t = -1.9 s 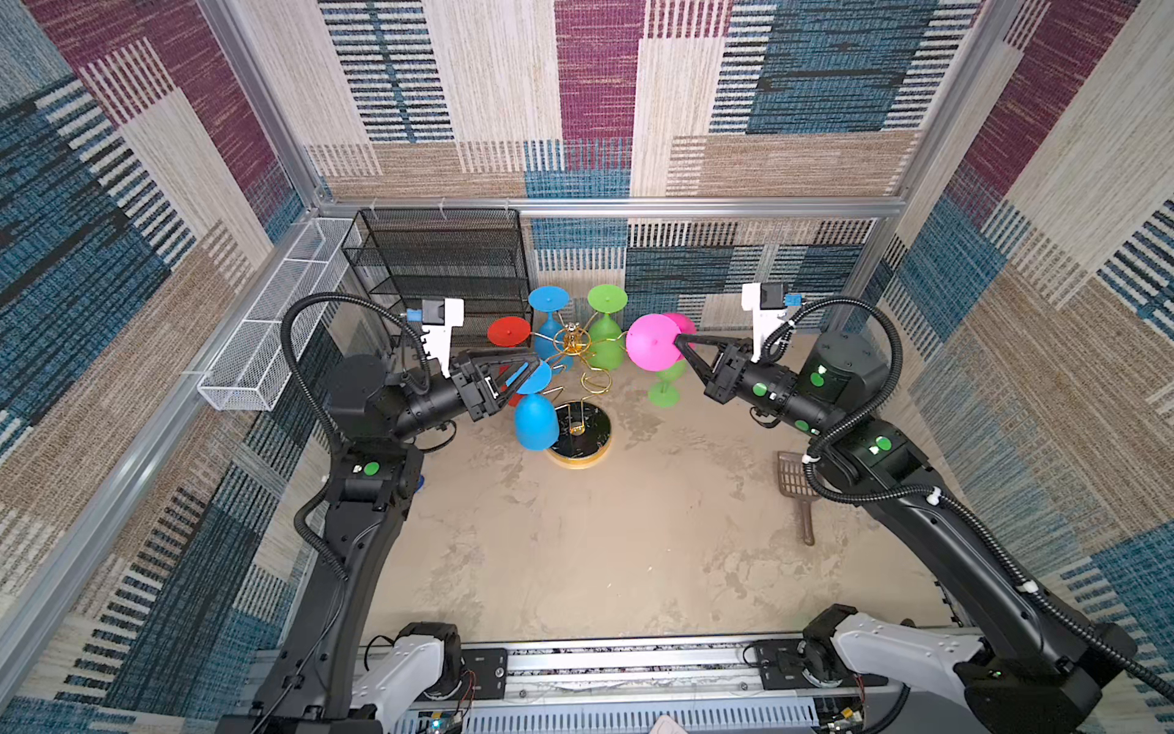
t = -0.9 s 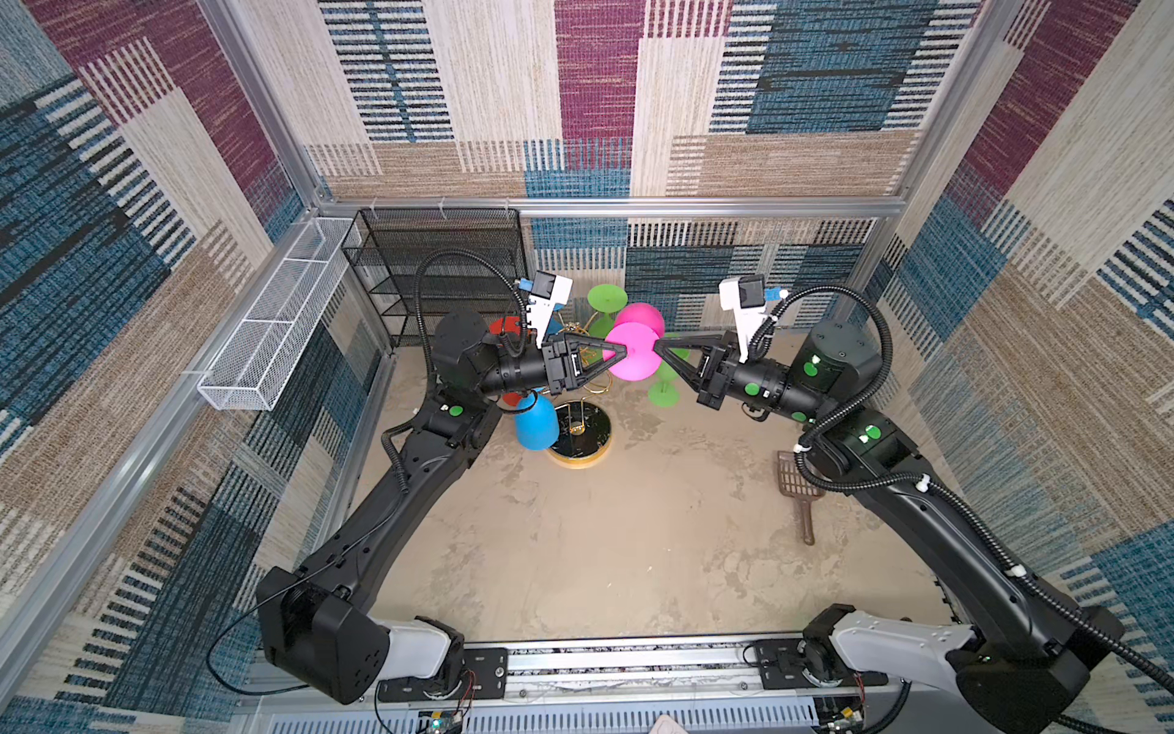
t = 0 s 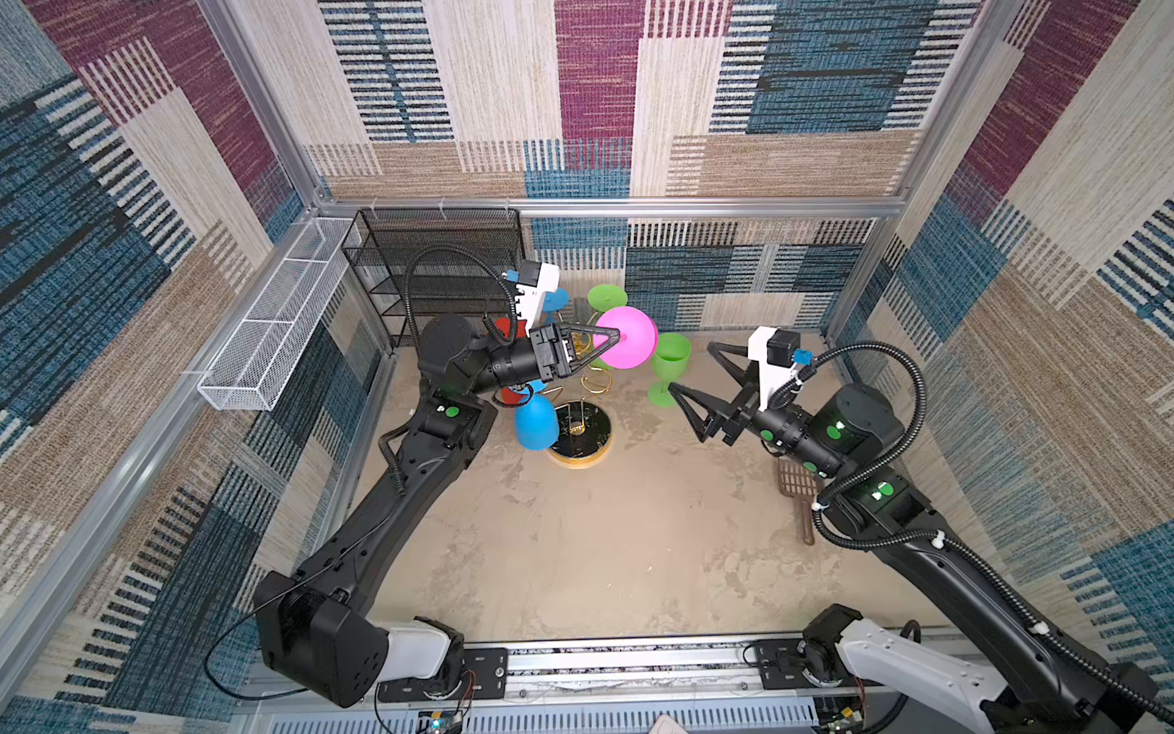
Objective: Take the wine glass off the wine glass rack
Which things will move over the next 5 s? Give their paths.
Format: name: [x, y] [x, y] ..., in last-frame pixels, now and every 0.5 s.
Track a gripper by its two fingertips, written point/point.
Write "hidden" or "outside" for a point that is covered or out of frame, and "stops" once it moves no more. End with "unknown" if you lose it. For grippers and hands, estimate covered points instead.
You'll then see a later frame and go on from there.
pink wine glass: [626, 338] [622, 340] [620, 341] [620, 340] [631, 321] [652, 339] [657, 369] [641, 381] [633, 387] [631, 382] [629, 359]
robot's left gripper: [619, 335]/[619, 335] [614, 338]/[614, 338] [612, 339]/[612, 339] [610, 337]/[610, 337] [601, 330]/[601, 328] [580, 303]/[592, 313] [594, 317]/[608, 345] [601, 316]/[614, 345] [610, 332]/[617, 354] [610, 335]/[612, 341] [602, 330]/[603, 333]
robot's right gripper: [671, 384]/[707, 347] [629, 368]/[666, 323] [604, 359]/[639, 311] [598, 356]/[629, 312] [608, 347]/[630, 318] [636, 363]/[662, 339] [639, 399]/[662, 377] [625, 411]/[644, 390] [615, 412]/[634, 393] [614, 412]/[633, 394] [621, 398]/[648, 370]

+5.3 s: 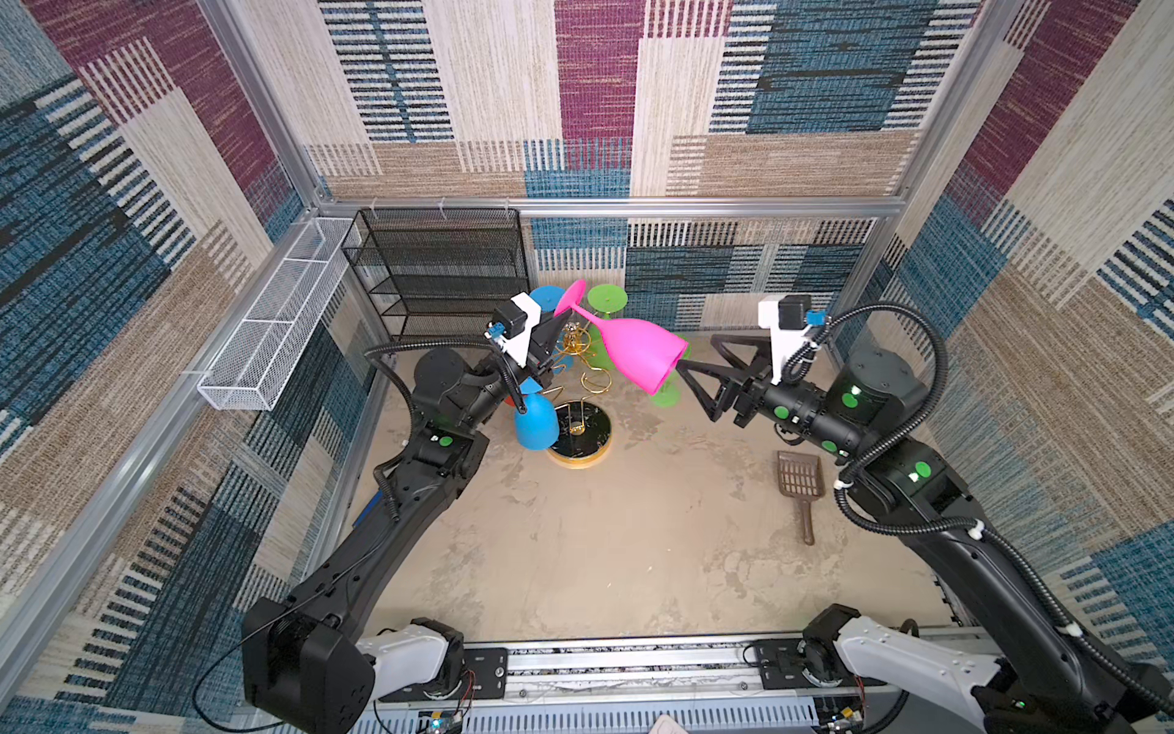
pink wine glass: [627, 343] [626, 345] [624, 346] [658, 345] [715, 342] [757, 345] [736, 361] [722, 362] [714, 364] stops
robot's left gripper: [568, 309]/[570, 310] [562, 323]/[564, 324] [568, 327]/[569, 328] [561, 325]/[576, 333] [510, 324]/[542, 335] [453, 352]/[488, 356] [439, 379]/[469, 378] stops
robot's right gripper: [677, 364]/[710, 341] [683, 360]/[706, 351] [659, 351]/[671, 346] [661, 342]/[662, 341] [753, 312]/[755, 312] [782, 348]/[785, 348] [764, 362]/[767, 362] [745, 355]/[748, 355] [736, 357]/[738, 357] [733, 360]/[741, 359] [726, 341]/[744, 339]

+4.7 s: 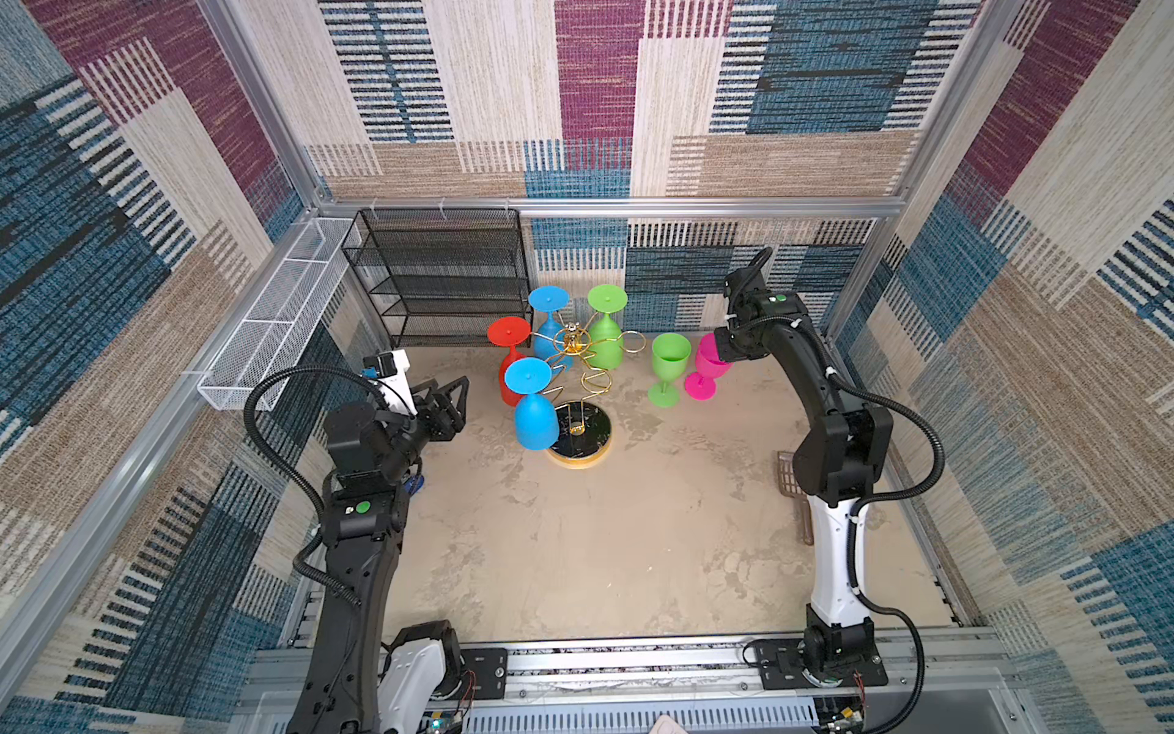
robot's left gripper: [436, 382]/[465, 380] [434, 380]/[464, 377] [473, 374]/[488, 371] [506, 382]/[511, 375] [502, 384]/[512, 378] [499, 388]/[510, 381] [513, 382]/[524, 376] [518, 379]/[523, 377] [518, 379]/[521, 377] [520, 376]/[520, 375] [522, 369]/[522, 369]
robot's right gripper: [730, 353]/[744, 351] [724, 325]/[749, 323] [718, 337]/[762, 335] [721, 343]/[763, 340] [722, 344]/[763, 341] [721, 345]/[761, 341] [719, 347]/[758, 344] stops

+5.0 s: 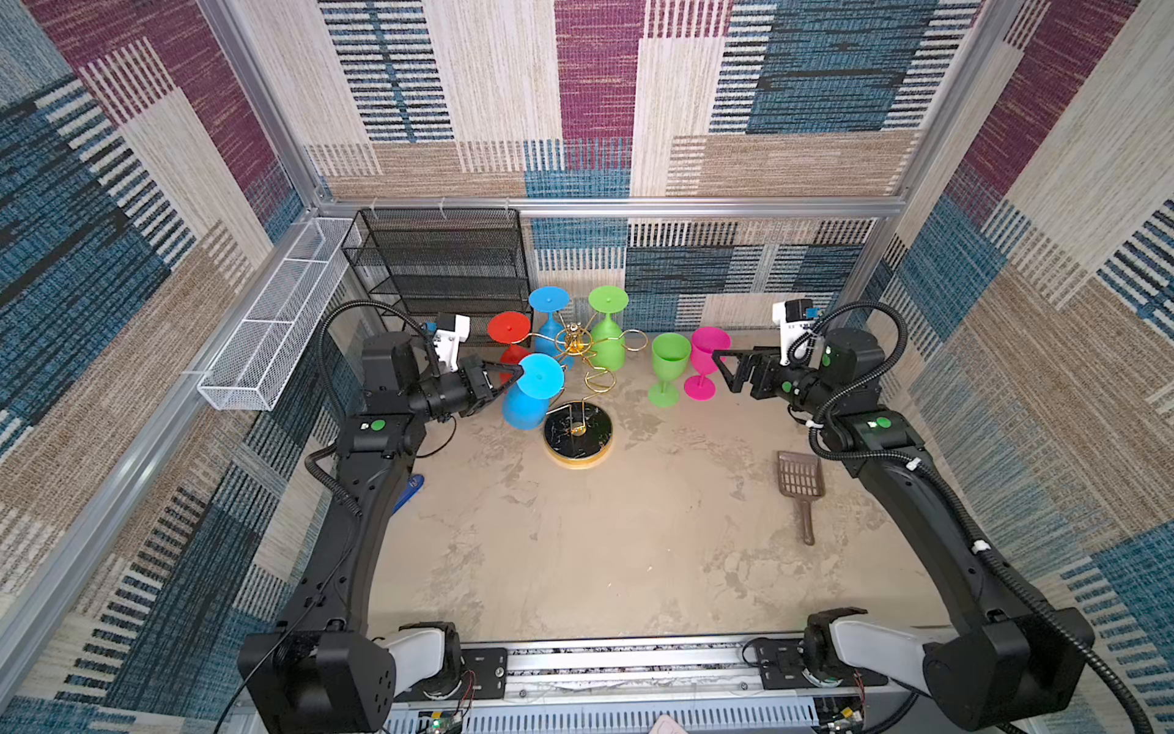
blue wine glass: [532, 391] [531, 386] [530, 387] [530, 384] [528, 378] [530, 369] [530, 364] [521, 369] [498, 376] [482, 383] [509, 412]
robot's left gripper: [522, 370]/[522, 370] [522, 366]/[522, 366] [522, 363]/[522, 362] [524, 359]/[525, 359] [526, 352]/[527, 352] [525, 345]/[526, 344] [525, 341]/[526, 341] [514, 347]/[515, 346] [481, 357]/[481, 356] [464, 366]/[464, 365] [485, 404]/[485, 403]
robot's right gripper: [714, 354]/[753, 351] [716, 352]/[754, 349] [715, 351]/[753, 348] [716, 351]/[754, 348] [718, 348]/[757, 344] [718, 348]/[757, 344] [718, 348]/[757, 344] [718, 348]/[757, 344] [718, 348]/[758, 343] [713, 352]/[751, 339] [645, 402]/[669, 357]

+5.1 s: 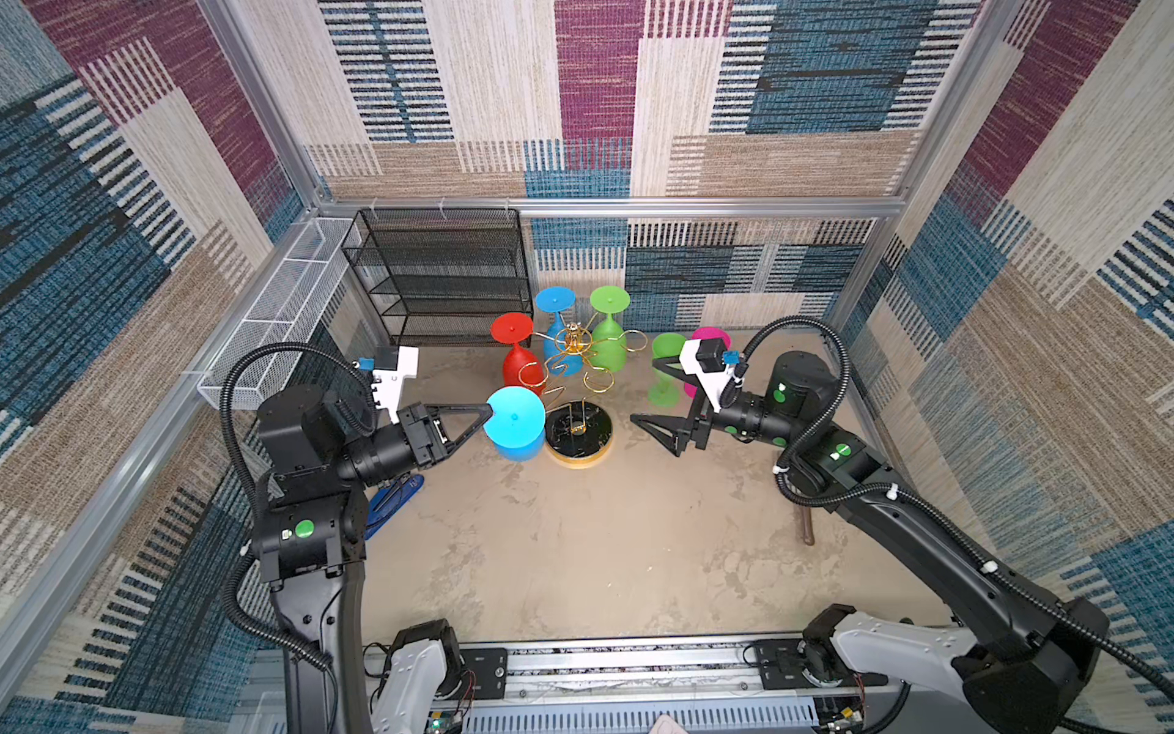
blue wine glass: [516, 422] [541, 422] [559, 408] [566, 390] [571, 380] [578, 364] [606, 344] [633, 331] [620, 340] [612, 347] [611, 350]
robot's left gripper: [491, 410]/[491, 409] [512, 409]/[512, 409] [535, 386]/[535, 385] [542, 367]/[542, 366] [544, 355]/[543, 354] [545, 342]/[544, 340] [541, 315]/[540, 313] [528, 290]/[538, 302] [562, 291]/[570, 310] [568, 287]/[576, 306] [576, 293]/[581, 305]
robot's right gripper: [631, 416]/[652, 365] [583, 441]/[598, 384] [560, 434]/[575, 379] [556, 425]/[573, 374] [555, 416]/[574, 367] [560, 405]/[577, 368] [593, 371]/[618, 342] [614, 354]/[639, 331] [597, 364]/[618, 343] [588, 372]/[607, 353] [587, 376]/[605, 358]

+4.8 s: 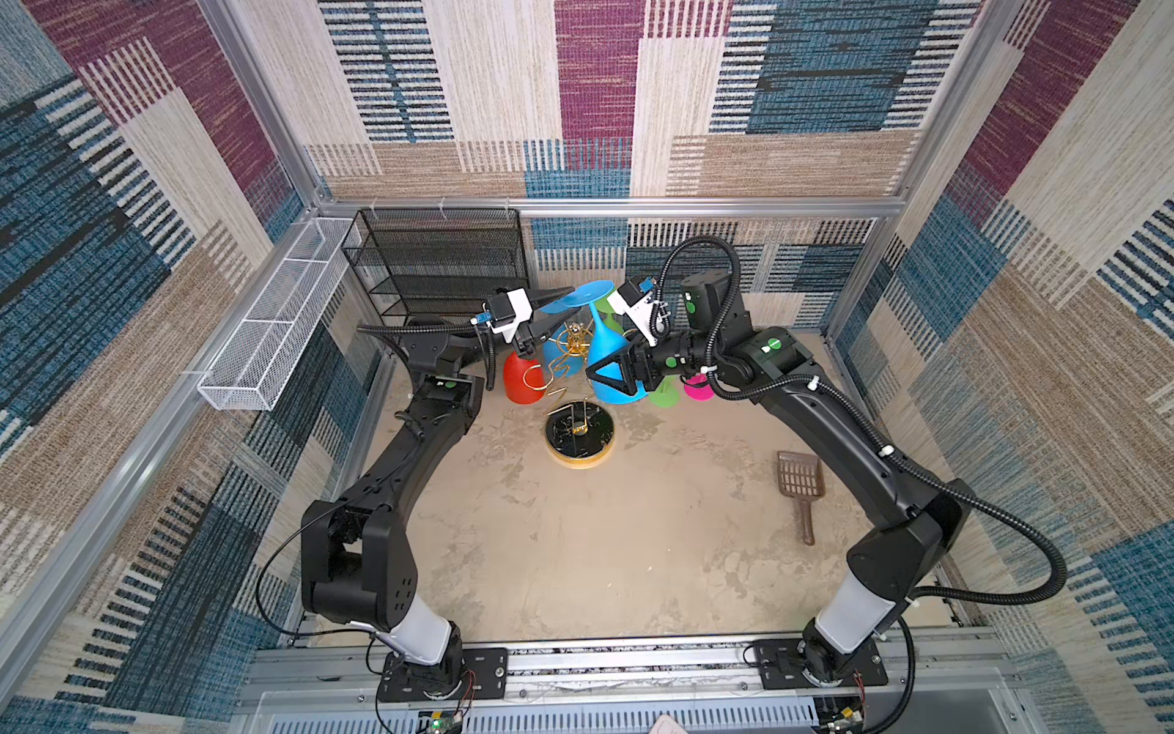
blue wine glass: [611, 349] [611, 350] [613, 352] [618, 358] [619, 350] [616, 335] [614, 321] [614, 321] [637, 305] [725, 301] [789, 341]
robot's left gripper: [574, 291]/[581, 307] [576, 292]/[583, 309] [580, 295]/[586, 310] [584, 306]/[585, 308] [578, 301]/[579, 304] [556, 290]/[558, 292] [550, 299]/[551, 300] [552, 300]/[553, 301] [549, 301]/[555, 305] [501, 308]/[522, 316] [441, 341]/[467, 341]
robot's right gripper: [587, 373]/[606, 355] [587, 377]/[605, 360] [588, 378]/[606, 361] [592, 385]/[609, 369] [609, 368]/[634, 344] [684, 342]/[715, 318] [674, 337]/[696, 322] [646, 329]/[658, 322] [648, 317]/[650, 317] [767, 291]/[770, 291] [816, 347]/[819, 348]

